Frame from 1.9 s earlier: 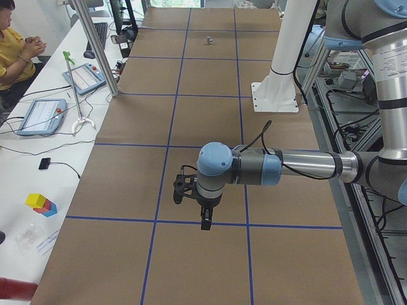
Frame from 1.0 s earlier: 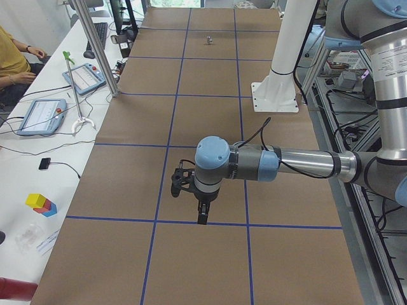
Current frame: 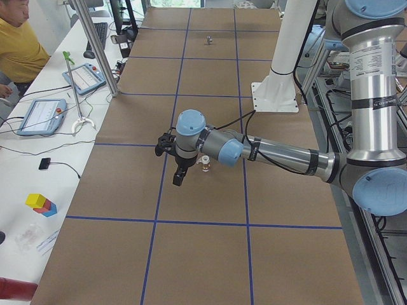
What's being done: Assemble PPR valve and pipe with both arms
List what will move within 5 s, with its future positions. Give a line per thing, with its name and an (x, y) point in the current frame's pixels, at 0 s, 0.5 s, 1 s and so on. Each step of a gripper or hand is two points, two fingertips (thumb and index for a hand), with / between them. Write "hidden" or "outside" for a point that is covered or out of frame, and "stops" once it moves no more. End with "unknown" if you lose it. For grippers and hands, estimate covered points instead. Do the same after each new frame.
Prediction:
white PPR valve with brass body: (205, 163) (205, 163) (205, 163) (205, 163) (205, 163) (205, 162) (205, 160) (205, 157) (204, 132) (204, 109) (204, 88)
hand on the left: (9, 88)/(12, 93) (10, 88)/(15, 93) (7, 88)/(11, 92) (4, 88)/(7, 92) (12, 86)/(17, 91) (19, 84)/(24, 89) (21, 83)/(27, 88) (23, 82)/(29, 86) stops
hand on the right: outside outside outside (28, 53)/(34, 53) (41, 52)/(47, 51) (51, 51)/(57, 50) stops
robot's left gripper: (178, 185)/(187, 167) (189, 167)/(195, 150) (198, 164)/(204, 149) (202, 166)/(208, 152) (203, 168)/(208, 155) (203, 168)/(208, 156) (204, 167)/(207, 158) (204, 162)/(207, 155) (202, 137)/(204, 130) (210, 103)/(210, 97) (207, 86)/(206, 81)

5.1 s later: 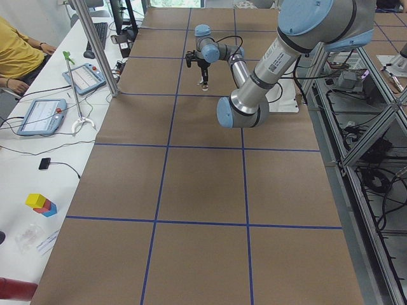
hand on the left: (24, 83)/(30, 87) (24, 83)/(30, 87) (24, 83)/(30, 87) (24, 83)/(30, 87) (24, 83)/(30, 87) (24, 83)/(30, 87) (22, 78)/(27, 83) (9, 56)/(14, 61) outside outside (1, 54)/(3, 61)
robot's left gripper: (205, 85)/(205, 80) (203, 89)/(202, 84) (202, 91)/(202, 86) (202, 91)/(202, 84) (200, 87)/(200, 77) (200, 89)/(202, 78) (189, 116)/(197, 104) (178, 147)/(190, 133) (177, 152)/(190, 137) stops
robot's right gripper: outside outside (205, 0)/outside (205, 0)/outside (205, 0)/outside (205, 3)/outside (205, 8)/(204, 4) (203, 17)/(204, 12) (204, 27)/(205, 21) (205, 35)/(206, 29) (207, 39)/(207, 33)

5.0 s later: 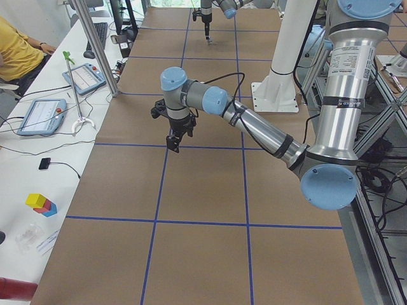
small metal pipe fitting: (209, 40) (209, 40) (209, 40) (206, 41) (203, 43) (201, 51) (199, 59) (199, 68) (200, 77) (201, 78) (203, 79)
hand on the left: (1, 55)/(3, 61) (3, 48)/(8, 54) (6, 43)/(13, 49) (15, 66)/(21, 71) (22, 86)/(29, 90) (23, 84)/(29, 89) stops
robot's left gripper: (177, 152)/(190, 138) (177, 152)/(190, 138) (177, 152)/(190, 137) (177, 152)/(190, 138) (176, 172)/(187, 155) (166, 201)/(176, 182) (167, 207)/(177, 187) stops
robot's right gripper: (207, 39)/(207, 33) (207, 41)/(208, 35) (207, 41)/(208, 38) (206, 40)/(206, 38) (198, 42)/(198, 40) (193, 47)/(194, 45) (195, 57)/(196, 55) (195, 68)/(197, 66) (195, 76)/(198, 74) (197, 77)/(199, 75) (199, 77)/(201, 75)

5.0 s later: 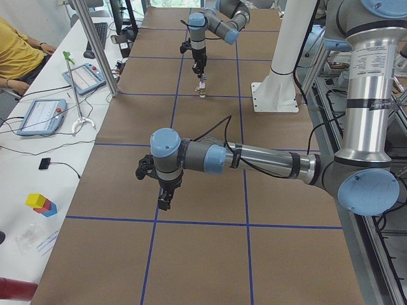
robot's left gripper: (168, 207)/(177, 187) (167, 207)/(177, 187) (167, 207)/(177, 187) (167, 207)/(177, 187) (167, 207)/(177, 187) (167, 207)/(177, 187) (167, 207)/(177, 187) (168, 208)/(177, 188) (176, 218)/(183, 197) (182, 225)/(187, 203) (185, 224)/(192, 201)
robot's right gripper: (199, 77)/(201, 75) (199, 78)/(201, 75) (199, 78)/(201, 76) (200, 79)/(202, 76) (199, 79)/(201, 76) (199, 79)/(201, 76) (198, 80)/(201, 77) (195, 80)/(201, 72) (179, 61)/(187, 55) (170, 34)/(176, 29) (180, 16)/(180, 9)

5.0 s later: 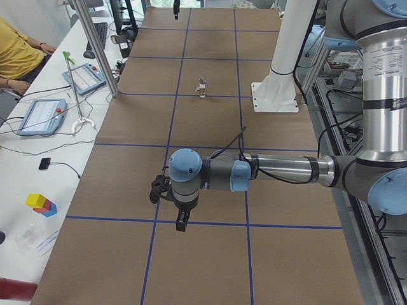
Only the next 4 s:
robot's left gripper: (185, 225)/(191, 202) (193, 221)/(198, 197) (190, 222)/(195, 199) (187, 219)/(193, 196) (186, 218)/(192, 195) (189, 221)/(194, 198) (190, 223)/(195, 200) stops
robot's right gripper: (179, 16)/(179, 10) (195, 5)/outside (206, 1)/outside stops

